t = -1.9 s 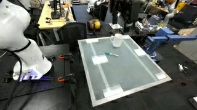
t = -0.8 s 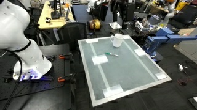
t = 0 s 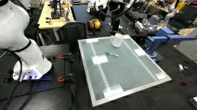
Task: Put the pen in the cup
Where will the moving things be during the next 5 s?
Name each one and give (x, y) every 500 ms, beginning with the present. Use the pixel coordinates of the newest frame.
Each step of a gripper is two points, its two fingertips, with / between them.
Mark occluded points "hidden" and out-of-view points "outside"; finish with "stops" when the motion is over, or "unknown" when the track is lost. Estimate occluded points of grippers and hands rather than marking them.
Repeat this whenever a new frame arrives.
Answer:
gripper: (114, 34)/(113, 26) (111, 39)/(111, 31) (109, 44)/(110, 37) (109, 45)/(110, 38) (109, 47)/(110, 41) (109, 52)/(110, 45) (110, 55)/(112, 49) (112, 57)/(113, 51) (113, 57)/(114, 54) (114, 56)/(114, 56) (115, 55)/(115, 54)

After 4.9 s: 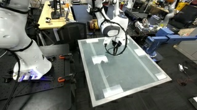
white pen with green cap: (112, 53) (113, 50) (116, 46) (115, 46) (115, 45) (115, 43) (115, 38) (115, 37) (116, 35) hidden hidden
gripper: (115, 55)/(115, 54) (115, 52)/(115, 51) (120, 48)/(119, 47) (118, 46)/(118, 44) (117, 46)/(116, 45) (117, 44)/(116, 43) (117, 39)/(116, 37) (117, 36)/(115, 35) (119, 33)/(118, 32) (122, 31)/(120, 30) (123, 28)/(121, 27)

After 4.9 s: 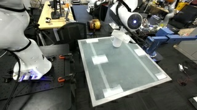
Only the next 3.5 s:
gripper: (123, 28)/(121, 28) (122, 27)/(121, 27) (123, 27)/(122, 26) (124, 28)/(122, 28) (124, 30)/(121, 29) (127, 30)/(119, 28) (128, 26)/(118, 25) (127, 24)/(117, 22)

